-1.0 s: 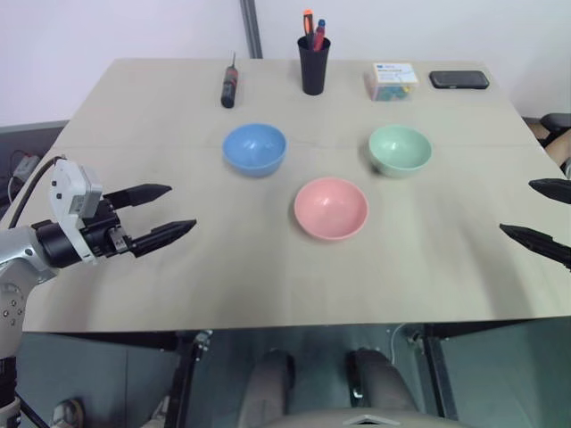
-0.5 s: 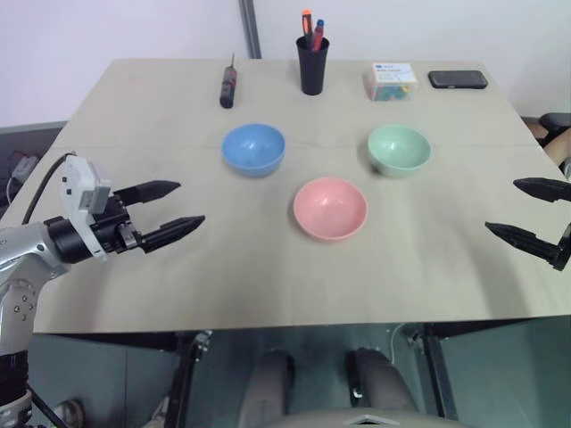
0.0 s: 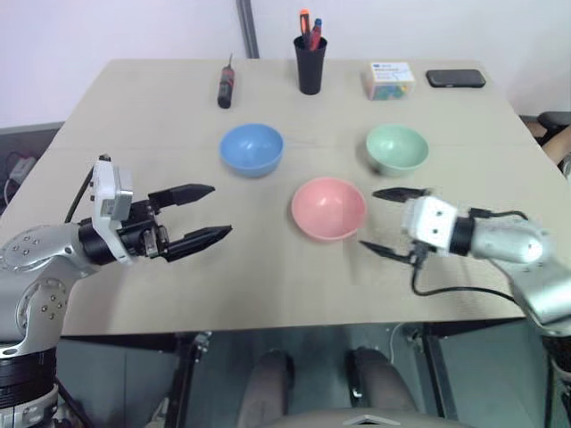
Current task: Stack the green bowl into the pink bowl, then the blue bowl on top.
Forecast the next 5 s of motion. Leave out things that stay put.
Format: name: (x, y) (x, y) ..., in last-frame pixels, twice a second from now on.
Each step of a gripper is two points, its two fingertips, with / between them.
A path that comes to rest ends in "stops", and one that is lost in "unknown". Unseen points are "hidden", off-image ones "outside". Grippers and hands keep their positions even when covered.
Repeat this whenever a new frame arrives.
pink bowl: (330, 209) (334, 203) (346, 200) (359, 198) (361, 197) (353, 197) (353, 197) (358, 198) (362, 198) stops
green bowl: (399, 151) (399, 151) (399, 151) (399, 151) (399, 151) (388, 148) (410, 121) (395, 147) (381, 172) (364, 193) (369, 193)
blue bowl: (253, 150) (253, 150) (253, 150) (253, 150) (253, 150) (241, 152) (241, 152) (245, 151) (250, 150) (253, 149) (256, 145)
left gripper: (215, 189)/(233, 227) (219, 210)/(229, 255) (219, 206)/(231, 251) (219, 203)/(233, 248) (222, 196)/(238, 239) (214, 201)/(233, 243) (213, 199)/(234, 243) (226, 180)/(242, 222) (239, 161)/(251, 201) (256, 152)/(265, 184) (263, 167)/(266, 178)
right gripper: (372, 193)/(359, 241) (337, 226)/(337, 237) (345, 218)/(346, 245) (353, 210)/(354, 253) (417, 125)/(402, 171) (393, 157)/(389, 174) (404, 152)/(401, 160) (404, 150)/(391, 171) (405, 147)/(382, 183) (409, 147)/(377, 194) (426, 155)/(391, 200)

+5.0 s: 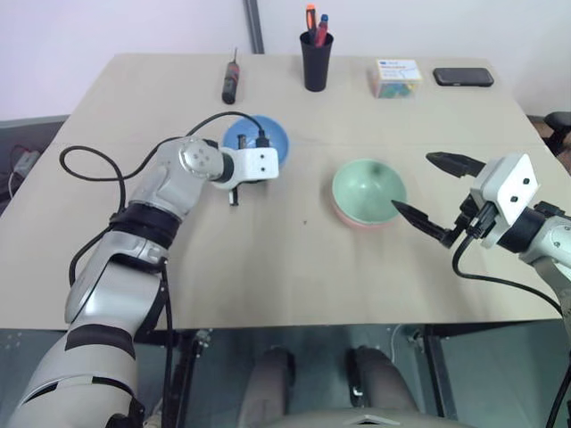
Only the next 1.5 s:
blue bowl: (256, 145) (359, 145) (370, 189) (373, 188)
left gripper: (263, 167)/(266, 178) (347, 175)/(352, 185) (369, 161)/(362, 199) (277, 181)/(292, 219)
right gripper: (426, 155)/(391, 200) (461, 180)/(419, 218) (461, 187)/(418, 225) (462, 194)/(431, 229)

